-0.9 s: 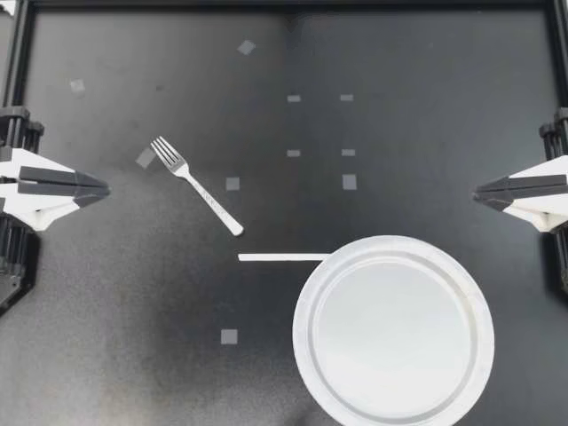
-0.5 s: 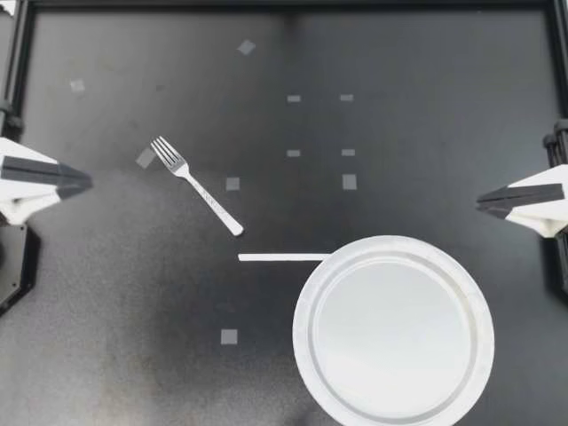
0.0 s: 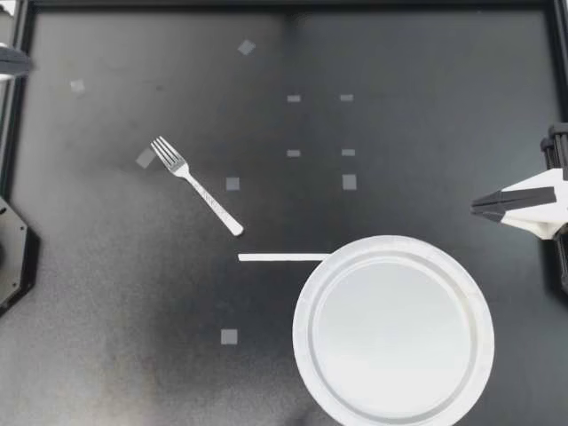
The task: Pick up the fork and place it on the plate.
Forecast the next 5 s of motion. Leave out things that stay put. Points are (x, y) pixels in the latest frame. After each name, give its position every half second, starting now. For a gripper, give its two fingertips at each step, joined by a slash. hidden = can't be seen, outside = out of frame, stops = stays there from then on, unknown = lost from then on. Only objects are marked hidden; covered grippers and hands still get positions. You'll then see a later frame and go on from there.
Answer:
silver fork: (195, 185) (195, 185) (195, 185) (195, 185) (195, 185) (195, 185) (199, 178) (252, 189) (316, 198) (353, 179) (382, 171)
robot's left gripper: (20, 69)/(20, 70) (145, 154)/(141, 161) (185, 153)/(161, 194) (199, 167)/(177, 206) (198, 158)/(179, 196) (200, 162)/(186, 191) (192, 175)/(189, 180) (249, 189)/(249, 194) (311, 177)/(311, 175) (349, 168)/(349, 166) (374, 168)/(375, 166)
robot's right gripper: (486, 203)/(486, 203) (484, 208)/(484, 207) (485, 245)/(484, 210) (485, 245)/(483, 211) (485, 245)/(483, 211) (484, 245)/(483, 211) (484, 245)/(483, 211) (456, 167)/(463, 113) (472, 94)/(487, 54) (450, 100)/(454, 71) (445, 105)/(448, 75)

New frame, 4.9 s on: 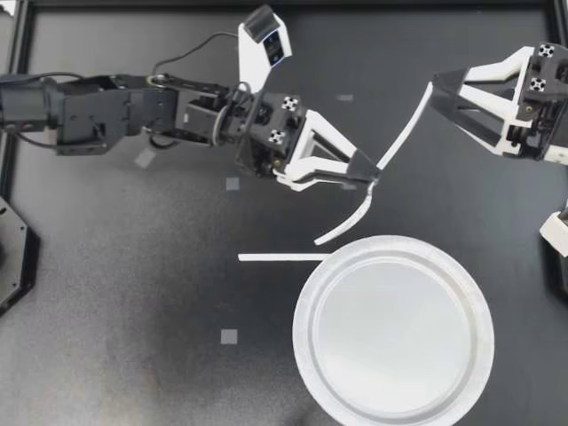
silver fork: (377, 170) (402, 172) (413, 174) (411, 178) (438, 208) (467, 242) (465, 252) (451, 248) (445, 251) (441, 259) (431, 277)
robot's left gripper: (368, 168)/(368, 166) (393, 166)/(394, 164) (404, 172)/(405, 171) (401, 153)/(403, 158) (339, 189)/(317, 230) (337, 196)/(311, 240) (339, 217)/(311, 262) (337, 268)/(302, 317) (335, 271)/(300, 320) (329, 274)/(294, 322) (325, 275)/(290, 323)
robot's right gripper: (445, 105)/(448, 74) (455, 118)/(456, 104) (461, 113)/(462, 107) (460, 119)/(461, 113) (490, 150)/(490, 139) (531, 215)/(527, 205) (524, 240)/(519, 230) (507, 220)/(503, 211) (500, 230)/(495, 220) (499, 238)/(488, 215) (502, 238)/(491, 213)

